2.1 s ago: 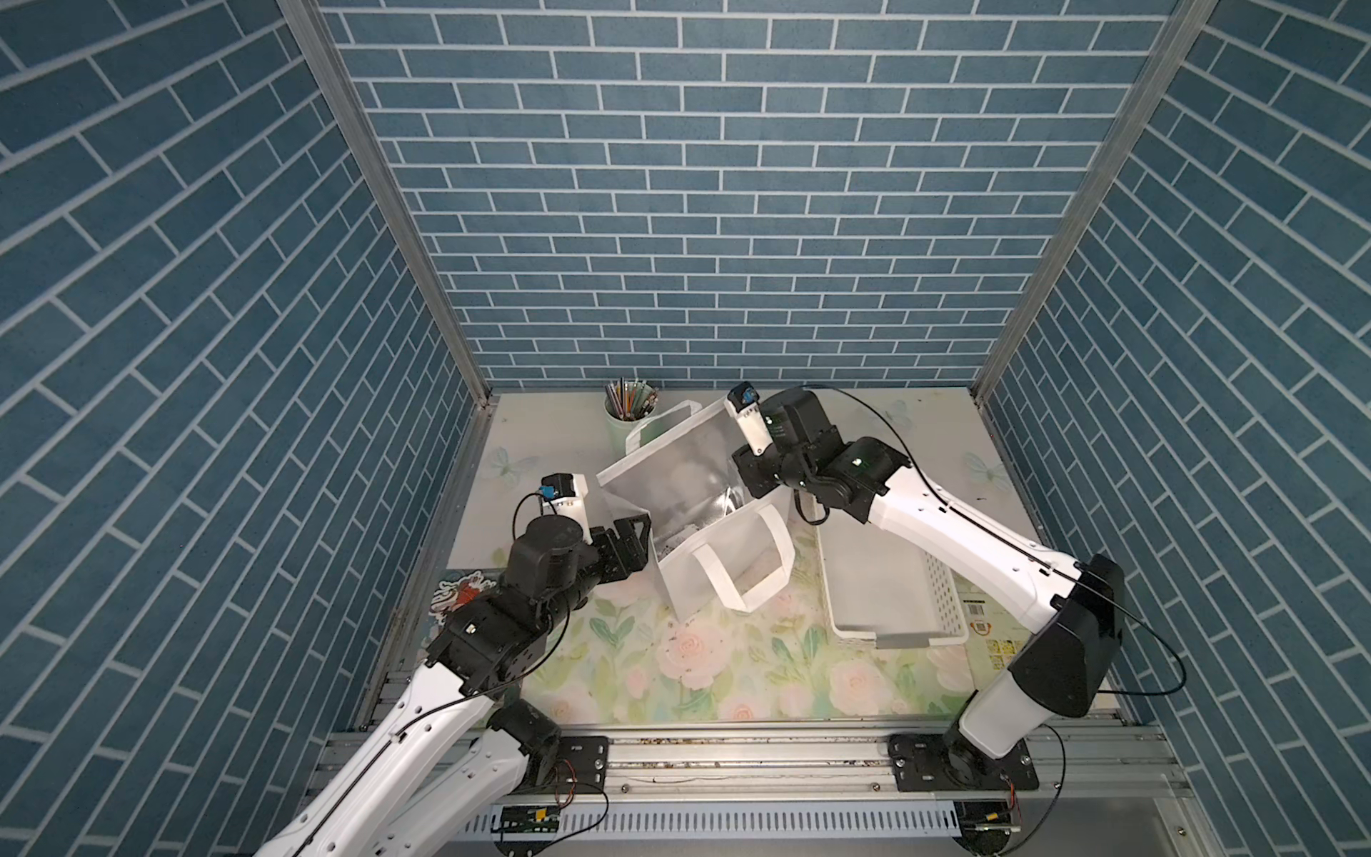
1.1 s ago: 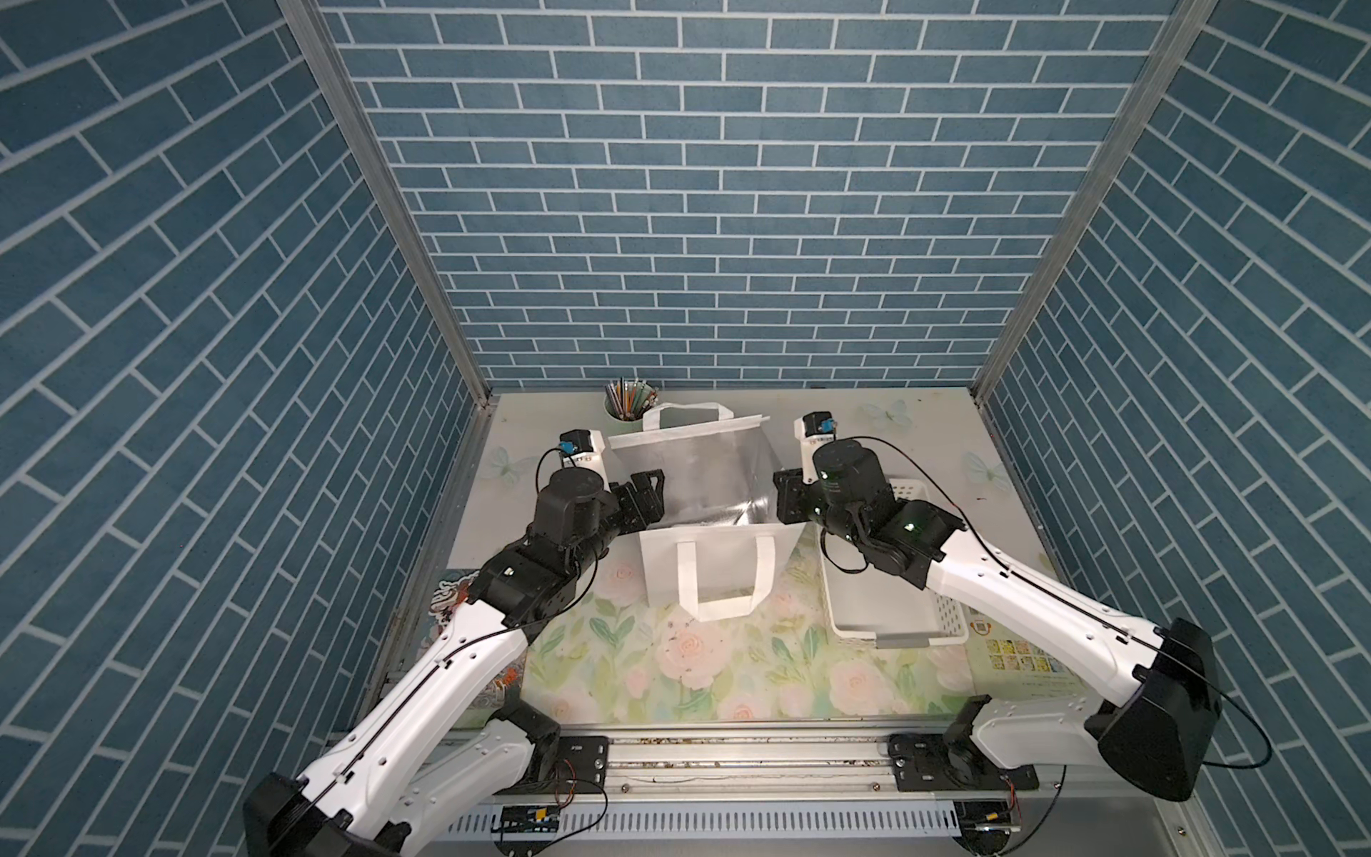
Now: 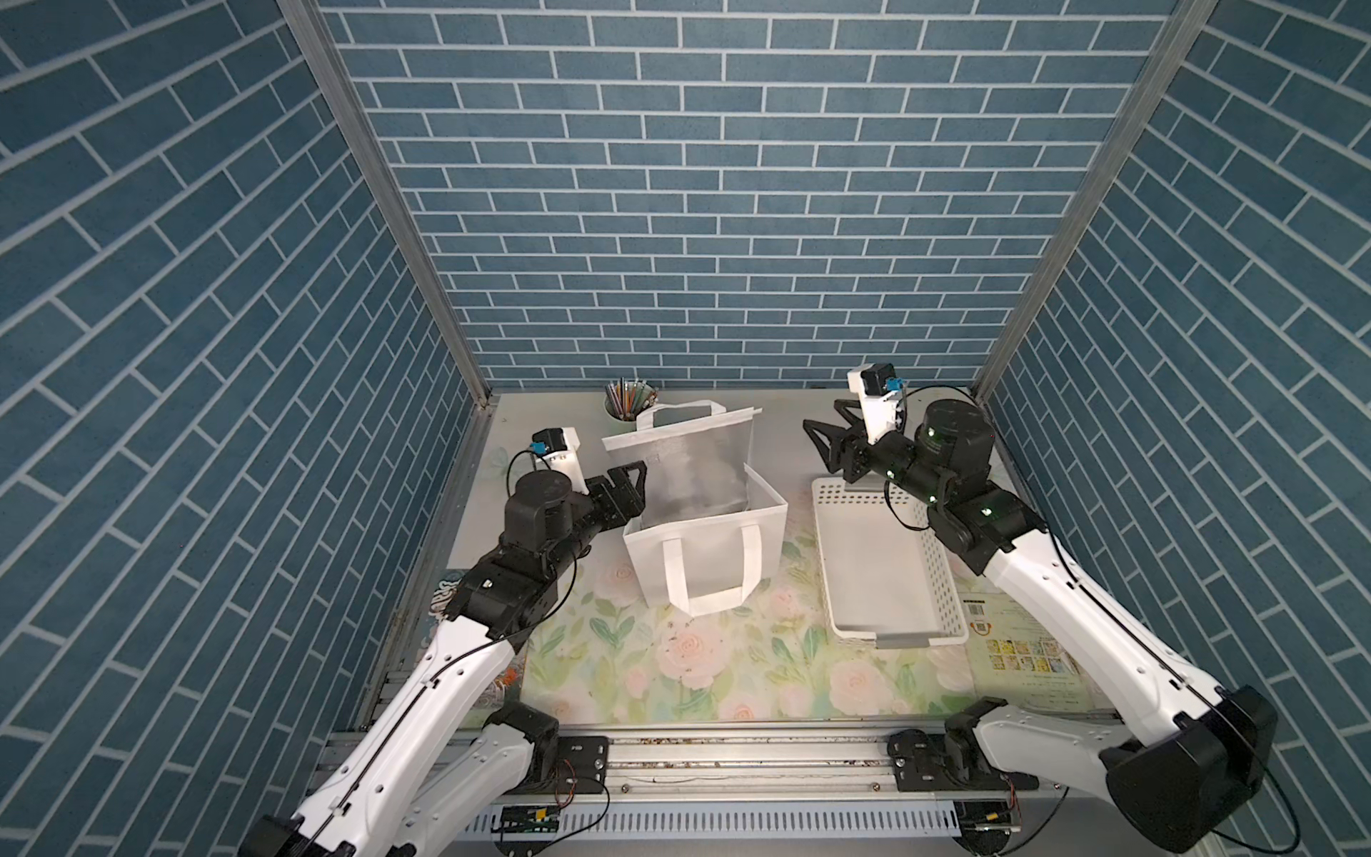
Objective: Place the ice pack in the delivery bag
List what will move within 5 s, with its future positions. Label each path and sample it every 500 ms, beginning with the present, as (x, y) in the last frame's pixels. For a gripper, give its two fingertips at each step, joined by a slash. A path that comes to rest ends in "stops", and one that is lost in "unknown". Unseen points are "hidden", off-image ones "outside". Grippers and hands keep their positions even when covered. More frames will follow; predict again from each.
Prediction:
robot's left gripper: (605, 478)/(644, 466) (599, 488)/(635, 474) (604, 497)/(639, 483) (612, 502)/(646, 490) stops
robot's right gripper: (802, 424)/(832, 405) (766, 440)/(779, 419) (756, 417)/(766, 400) (753, 419)/(758, 409) (753, 418)/(758, 409) (752, 416)/(754, 412) (740, 421)/(740, 420) (742, 437)/(744, 436) (733, 452)/(734, 451) (710, 426)/(711, 426) (710, 444)/(711, 444)

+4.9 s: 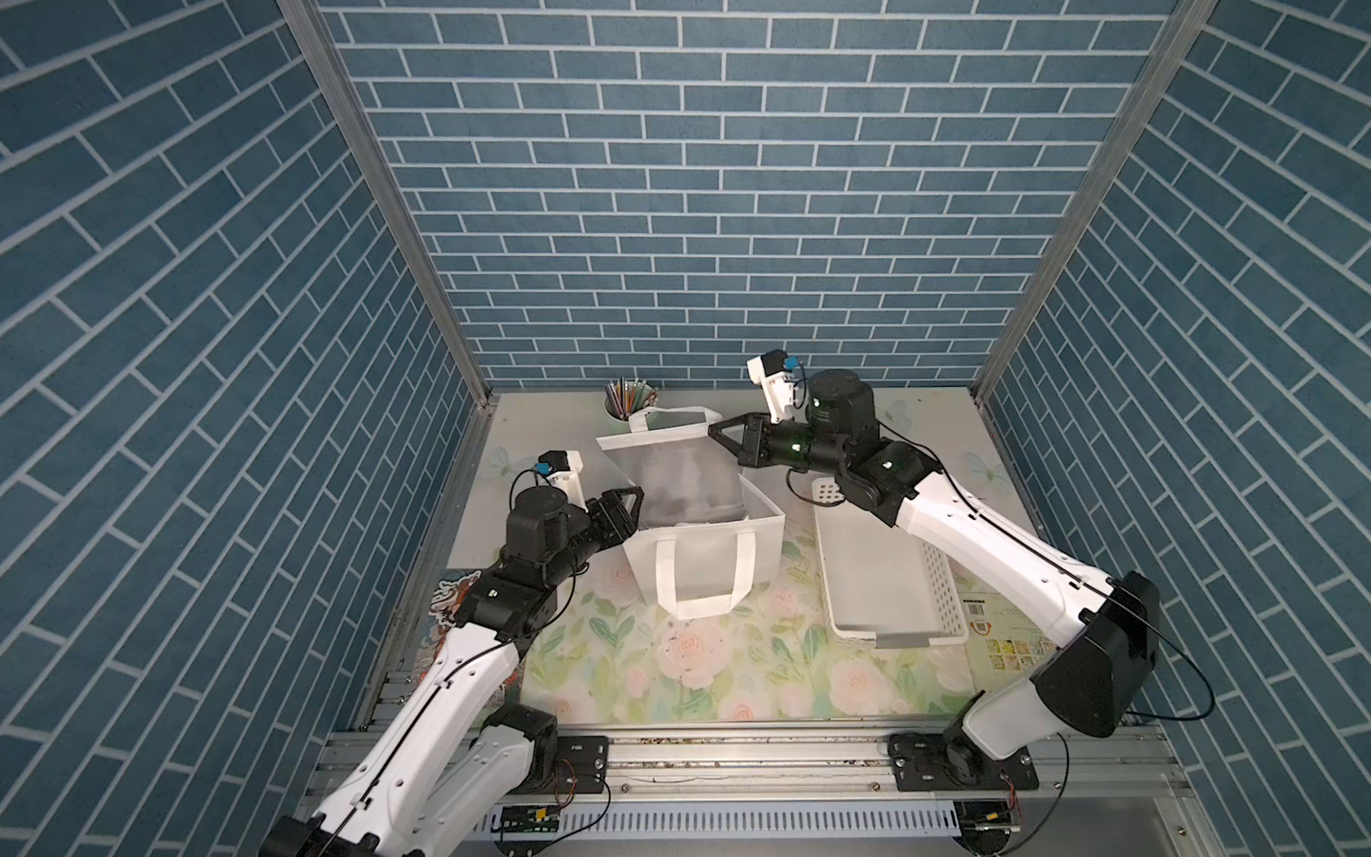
white insulated delivery bag: (692, 514) (694, 506) (694, 508) (694, 510) (696, 510) (696, 509) (695, 506) (691, 506) (694, 491) (702, 491) (705, 490)
robot's left gripper: (616, 501)/(641, 491) (618, 496)/(643, 486) (615, 495)/(642, 485) (608, 500)/(636, 488) (603, 505)/(637, 492) (597, 505)/(633, 494) (585, 506)/(621, 496) (574, 512)/(606, 508) (589, 525)/(614, 528) (611, 525)/(640, 534) (622, 532)/(656, 546)
robot's right gripper: (708, 430)/(710, 430) (683, 380)/(683, 380) (690, 351)/(691, 351) (887, 475)/(889, 475) (899, 516)/(901, 517) (891, 512)/(919, 522) (792, 535)/(818, 504) (759, 528)/(773, 506) (763, 479)/(764, 478) (771, 467)/(773, 466) (768, 463)/(770, 462)

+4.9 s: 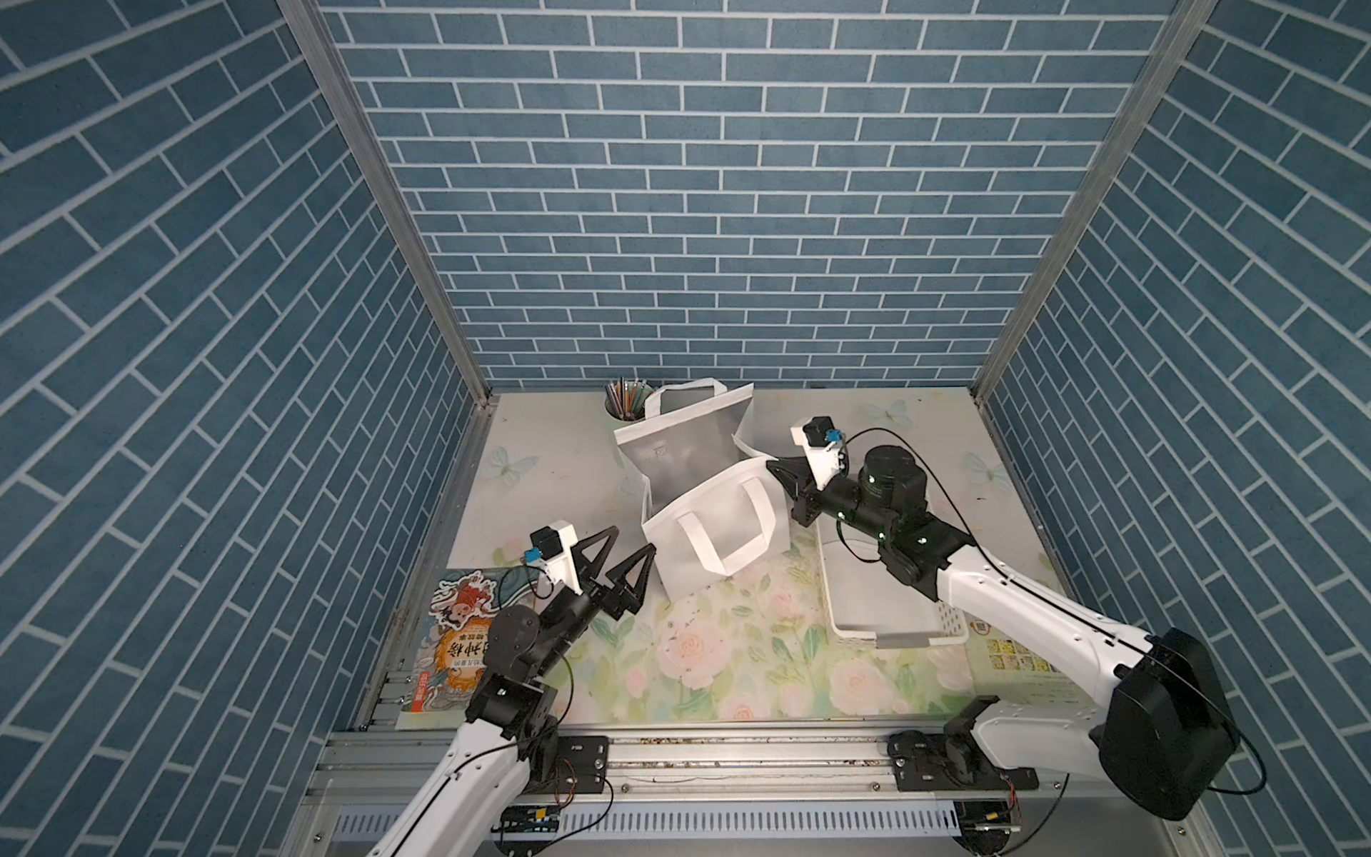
robot's left gripper: (618, 530)/(654, 548) (640, 523)/(658, 529) (656, 524)/(658, 525) (659, 525)/(661, 526) (662, 527)/(663, 528) (662, 531)/(663, 532) (665, 535)/(666, 536) (665, 536)/(666, 537) (663, 537)/(665, 537) (664, 527)/(665, 527) (664, 520)/(679, 523)
robot's right gripper: (769, 463)/(770, 462) (768, 460)/(769, 459) (769, 463)/(780, 458) (772, 445)/(791, 443) (670, 441)/(681, 446) (652, 424)/(661, 436) (645, 421)/(656, 442) (647, 424)/(658, 446) (651, 430)/(655, 438) (654, 436)/(655, 438) (670, 454)/(671, 456)

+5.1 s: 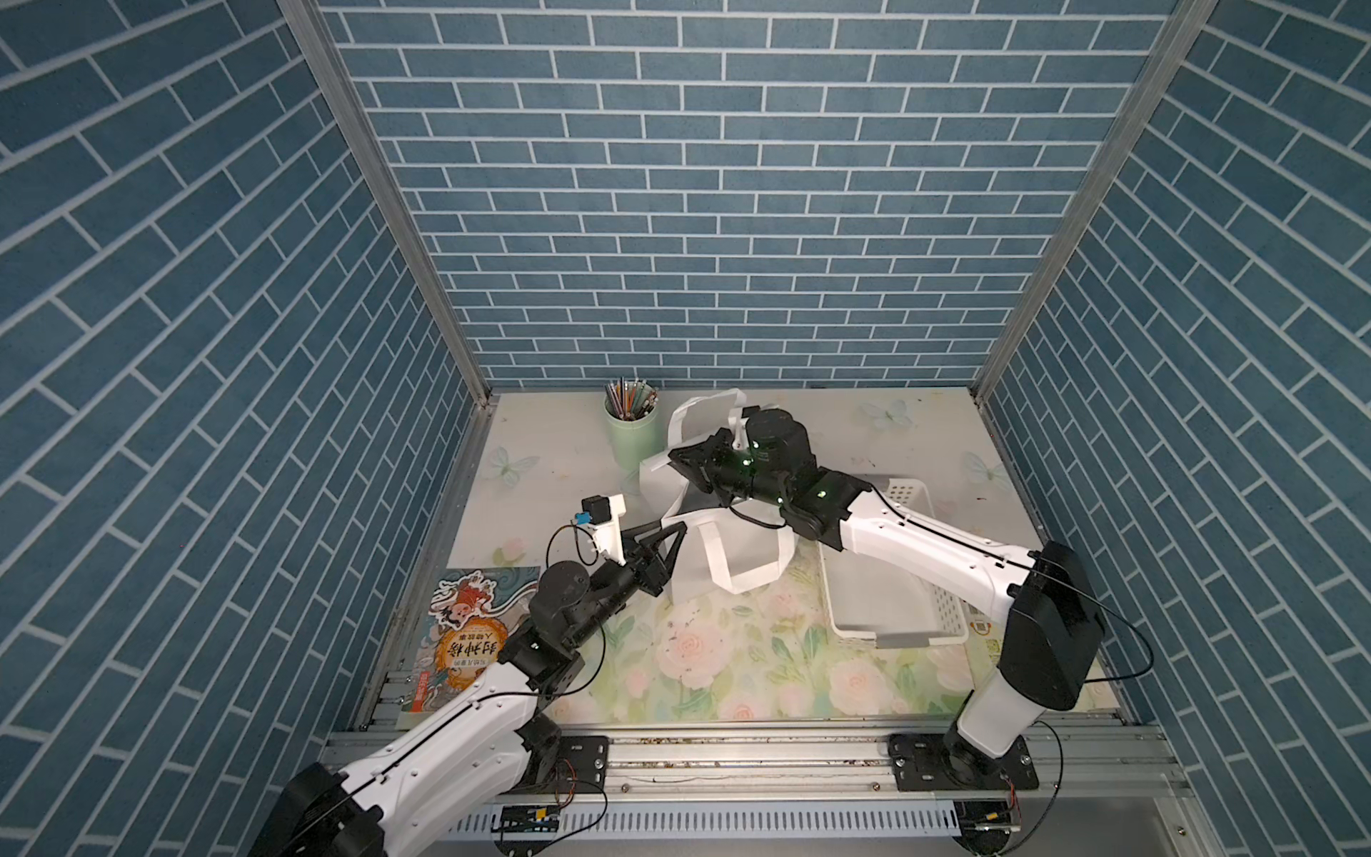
robot's right gripper: (670, 454)/(671, 456) (670, 455)/(671, 457) (667, 465)/(668, 466) (673, 483)/(674, 484) stops

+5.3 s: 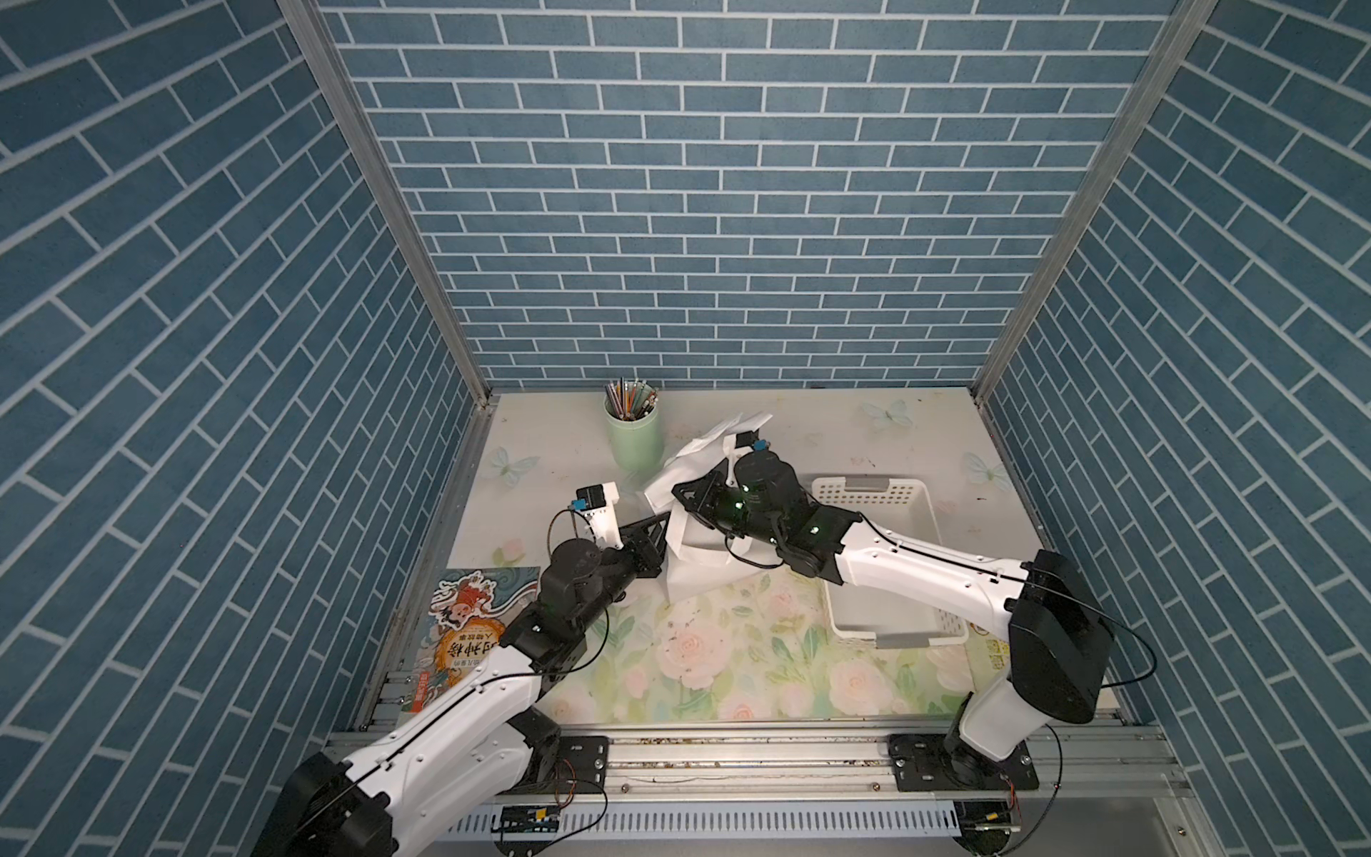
robot's left gripper: (664, 517)/(672, 516) (640, 506)/(661, 498) (641, 493)/(657, 478) (647, 491)/(658, 479) (652, 493)/(659, 486) (657, 493)/(658, 493) (657, 495)/(658, 494) stops
robot's right gripper: (674, 491)/(675, 491) (673, 490)/(674, 491) (673, 490)/(674, 490) (671, 488)/(672, 489) (663, 491)/(664, 491) (669, 494)/(677, 499) (739, 482)/(768, 480) (755, 508)/(790, 493) (771, 492)/(804, 482) (780, 470)/(786, 469) (771, 455)/(772, 455)

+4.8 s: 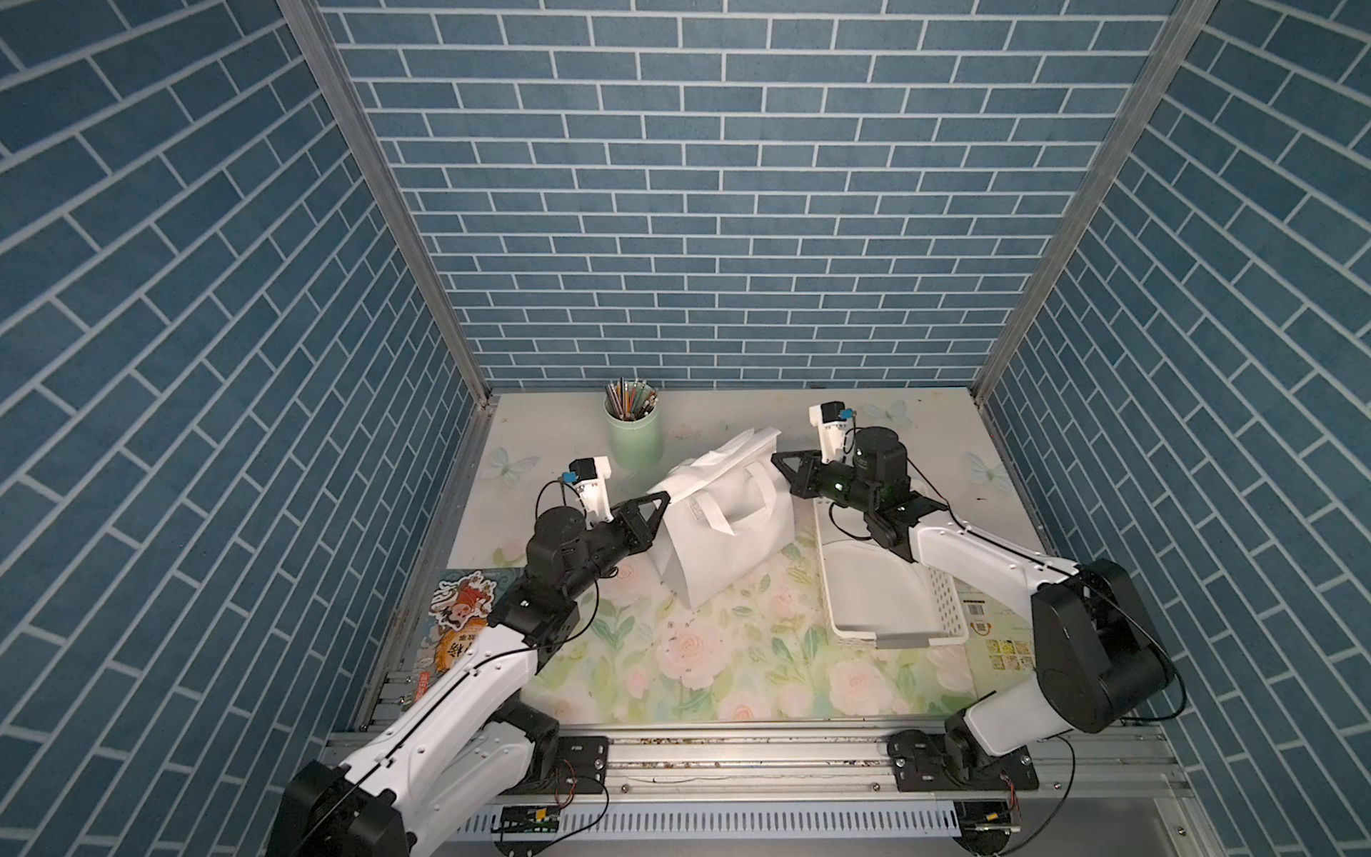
robot's left gripper: (667, 497)/(669, 496) (664, 505)/(665, 505) (667, 504)/(669, 504) (669, 505)/(670, 505) (674, 507)/(675, 506) (671, 514)/(672, 514) (667, 508)/(675, 508) (658, 478)/(667, 479) (698, 455)/(709, 459) (703, 443)/(715, 449) (707, 438)/(717, 443)

